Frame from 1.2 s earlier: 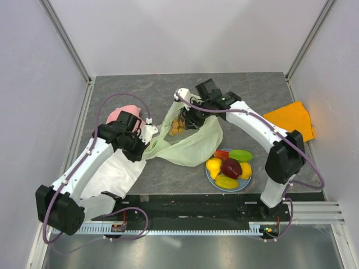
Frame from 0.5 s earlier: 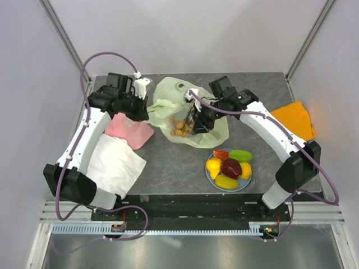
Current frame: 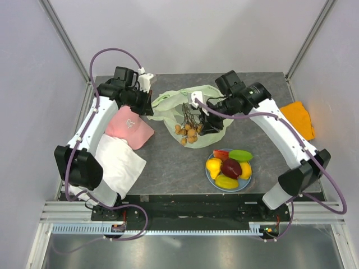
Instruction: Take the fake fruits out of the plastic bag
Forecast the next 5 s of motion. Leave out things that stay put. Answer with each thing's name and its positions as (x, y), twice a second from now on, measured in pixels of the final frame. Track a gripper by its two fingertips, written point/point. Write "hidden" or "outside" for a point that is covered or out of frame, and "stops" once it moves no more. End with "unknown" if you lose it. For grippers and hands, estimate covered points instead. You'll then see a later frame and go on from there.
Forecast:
bunch of small tan fruits: (188, 128) (214, 154) (230, 165) (227, 166) (206, 177) (188, 179) (188, 179) (189, 179) (192, 178) (206, 170) (222, 159)
robot's left gripper: (153, 114)/(153, 114) (152, 113)/(152, 113) (152, 115)/(152, 115) (152, 117)/(152, 117) (152, 119)/(152, 119) (144, 115)/(154, 118) (132, 107)/(144, 111) (127, 117)/(140, 121) (127, 121)/(139, 124) (132, 114)/(143, 116) (134, 103)/(144, 105)
robot's right gripper: (200, 133)/(199, 129) (226, 152)/(224, 147) (240, 160)/(238, 155) (239, 162)/(237, 158) (239, 167)/(235, 159) (235, 163)/(230, 152) (190, 157)/(191, 147) (174, 164)/(182, 159) (182, 164)/(182, 164) (181, 148)/(181, 148) (208, 142)/(208, 142)

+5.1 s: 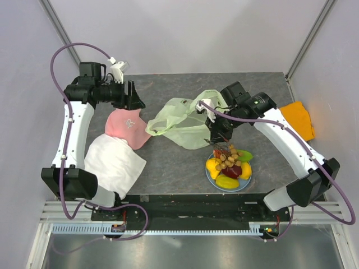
bunch of small tan fruits: (227, 157) (230, 158) (225, 158) (215, 157) (214, 157) (214, 157) (213, 156) (212, 155) (215, 154) (226, 159) (233, 166)
robot's left gripper: (135, 103)/(145, 106) (136, 113)/(145, 115) (136, 115)/(145, 118) (136, 116)/(146, 119) (137, 115)/(146, 118) (136, 116)/(145, 121) (135, 119)/(145, 124) (136, 118)/(145, 123) (136, 119)/(146, 124) stops
robot's right gripper: (210, 143)/(210, 143) (211, 145)/(211, 145) (213, 148)/(214, 146) (210, 154)/(217, 141) (210, 154)/(217, 140) (208, 153)/(214, 138) (209, 152)/(212, 144) (208, 149)/(209, 145) (212, 146)/(213, 143) (225, 153)/(226, 150) (231, 161)/(232, 156)

